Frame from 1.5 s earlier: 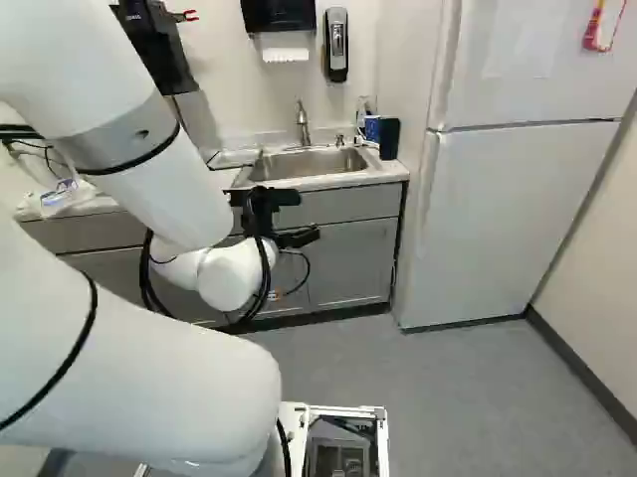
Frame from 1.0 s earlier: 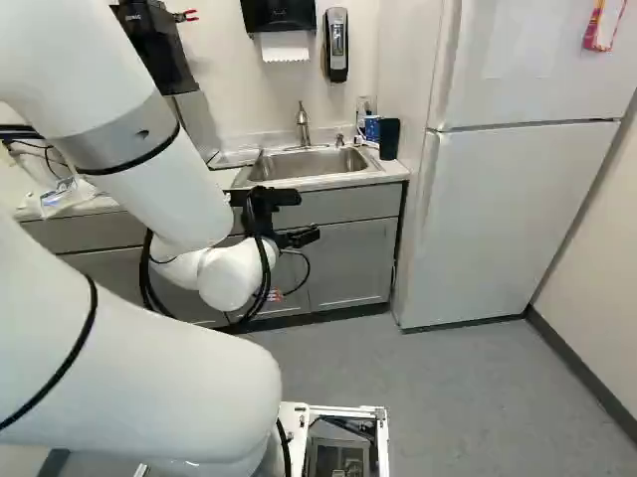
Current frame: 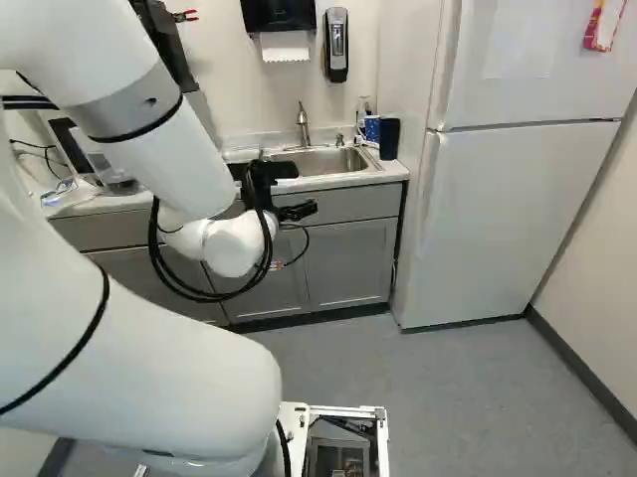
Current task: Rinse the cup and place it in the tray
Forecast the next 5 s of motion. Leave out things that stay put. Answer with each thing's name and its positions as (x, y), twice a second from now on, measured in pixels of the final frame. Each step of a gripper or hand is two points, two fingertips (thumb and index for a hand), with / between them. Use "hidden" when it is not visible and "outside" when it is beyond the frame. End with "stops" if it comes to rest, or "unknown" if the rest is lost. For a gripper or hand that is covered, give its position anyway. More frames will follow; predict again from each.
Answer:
black robot gripper: (251, 209)/(313, 202) (251, 197)/(313, 191) (251, 186)/(313, 180) (251, 175)/(314, 169) (251, 165)/(314, 159) (251, 156)/(314, 150) (251, 148)/(314, 143) (251, 139)/(314, 134) (250, 131)/(314, 126) (250, 122)/(314, 118) (249, 112)/(313, 107)

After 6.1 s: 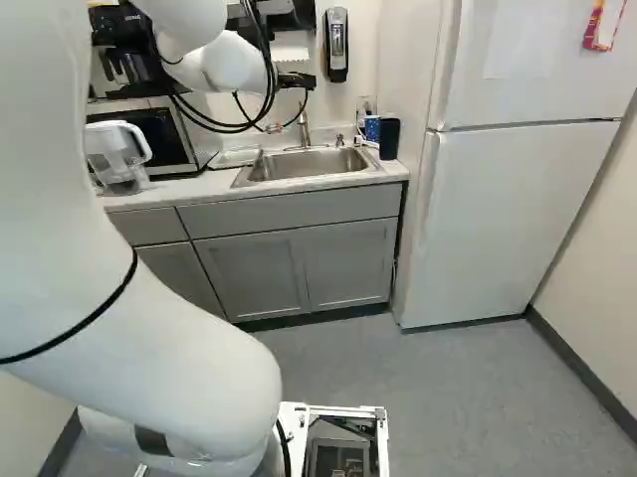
black cup: (389, 139) (389, 139) (389, 140) (388, 142) (387, 145) (386, 148) (386, 152) stops
metal faucet handle: (301, 107) (301, 107) (300, 108) (295, 109) (289, 110) (283, 111) (278, 112) (274, 113) stops

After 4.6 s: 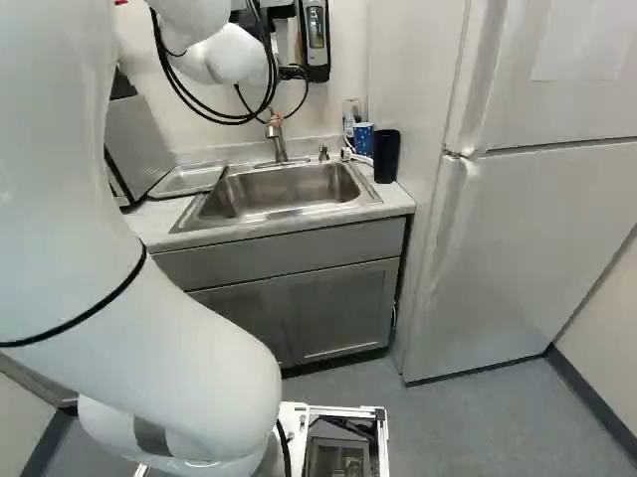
black robot gripper: (249, 79)/(313, 75) (250, 82)/(312, 80) (254, 94)/(311, 91) (256, 101)/(308, 99) (259, 108)/(306, 106) (262, 112)/(307, 110) (265, 112)/(309, 110) (267, 112)/(311, 110) (269, 112)/(312, 110) (269, 109)/(312, 107) (269, 106)/(312, 104)
hand on the left: outside outside (635, 378)/(631, 364) (635, 356)/(608, 345) (635, 335)/(585, 326) (635, 330)/(582, 325) (635, 331)/(584, 326) (635, 329)/(580, 324) (635, 330)/(576, 325) stops

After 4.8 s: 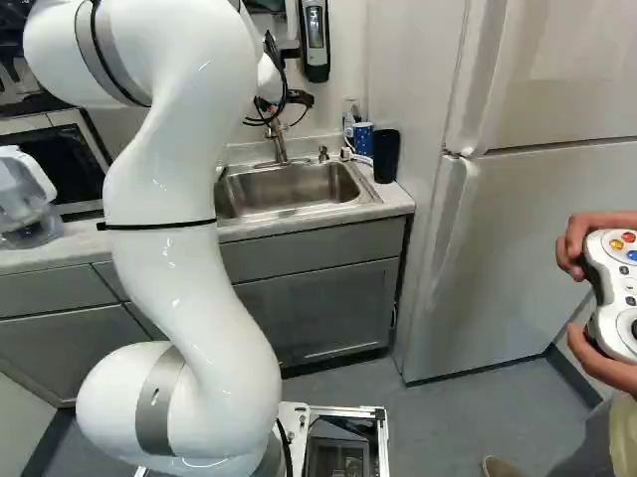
black robot gripper: (269, 107)/(312, 105) (270, 105)/(312, 103) (271, 106)/(312, 104) (266, 107)/(309, 105) (259, 112)/(305, 110) (253, 121)/(302, 119) (249, 136)/(300, 134) (247, 153)/(301, 151) (247, 157)/(301, 155) (253, 158)/(307, 156) (263, 157)/(315, 157)
hand on the left: (635, 332)/(572, 325) (635, 329)/(572, 324) (635, 328)/(574, 323) (635, 334)/(579, 329) (635, 344)/(581, 337) (635, 362)/(591, 352) (635, 372)/(598, 362) (635, 366)/(593, 357) (635, 360)/(587, 351) (635, 360)/(583, 348) (635, 363)/(581, 345)
hand on the right: (635, 227)/(573, 257) (635, 227)/(573, 258) (635, 227)/(576, 258) (635, 230)/(578, 262) (635, 233)/(579, 267) (635, 243)/(588, 278) (635, 250)/(594, 286) (635, 250)/(592, 284) (635, 247)/(592, 281) stops

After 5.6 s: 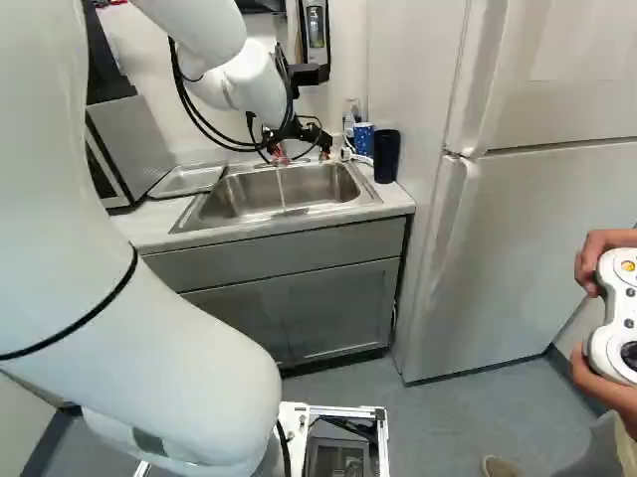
black robot gripper: (275, 156)/(325, 157) (294, 154)/(343, 157) (314, 151)/(361, 158) (331, 146)/(374, 159) (343, 139)/(378, 162) (350, 136)/(383, 160) (356, 137)/(393, 154) (355, 143)/(399, 147) (356, 145)/(400, 146) (358, 150)/(401, 154) (361, 150)/(402, 159)
hand on the left: (635, 368)/(579, 343) (635, 373)/(570, 341) (635, 378)/(560, 338) (607, 371)/(551, 338) (580, 363)/(546, 340) (602, 374)/(546, 341) (601, 378)/(547, 342) (610, 381)/(550, 347) (635, 372)/(551, 356) (635, 380)/(547, 364) (631, 387)/(549, 366)
hand on the right: (635, 244)/(587, 275) (635, 245)/(583, 277) (635, 245)/(578, 278) (634, 257)/(571, 281) (631, 276)/(565, 284) (632, 278)/(566, 286) (634, 279)/(567, 287) (635, 284)/(570, 291) (635, 294)/(571, 297) (633, 302)/(573, 303) (632, 307)/(572, 306)

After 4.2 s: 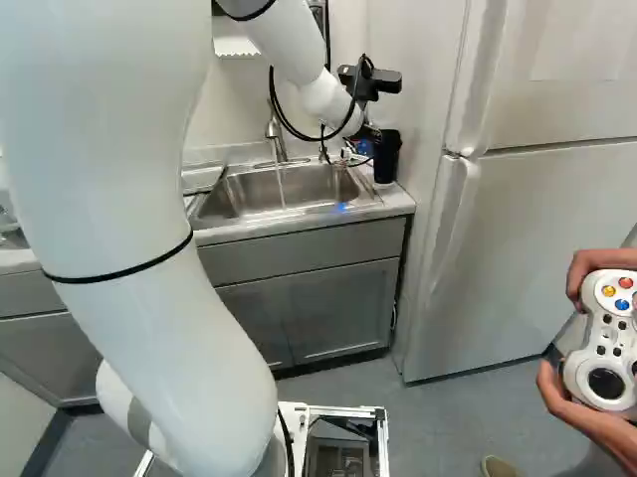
black robot gripper: (356, 146)/(400, 148) (359, 152)/(401, 158) (361, 149)/(402, 160) (361, 149)/(397, 166) (360, 149)/(393, 171) (360, 150)/(394, 169) (358, 155)/(399, 161) (358, 157)/(400, 158) (357, 159)/(400, 155) (352, 158)/(394, 154) (347, 159)/(389, 155)
hand on the left: (635, 376)/(544, 362) (634, 383)/(548, 365) (629, 391)/(549, 367) (623, 382)/(549, 364) (612, 380)/(548, 362) (587, 400)/(549, 362) (591, 399)/(550, 365) (606, 388)/(551, 367) (620, 381)/(552, 369) (626, 385)/(552, 368) (628, 375)/(552, 368)
hand on the right: (634, 297)/(573, 300) (633, 305)/(573, 305) (631, 309)/(570, 307) (630, 307)/(570, 305) (629, 306)/(569, 304) (629, 306)/(570, 305) (630, 310)/(570, 308) (632, 316)/(571, 310) stops

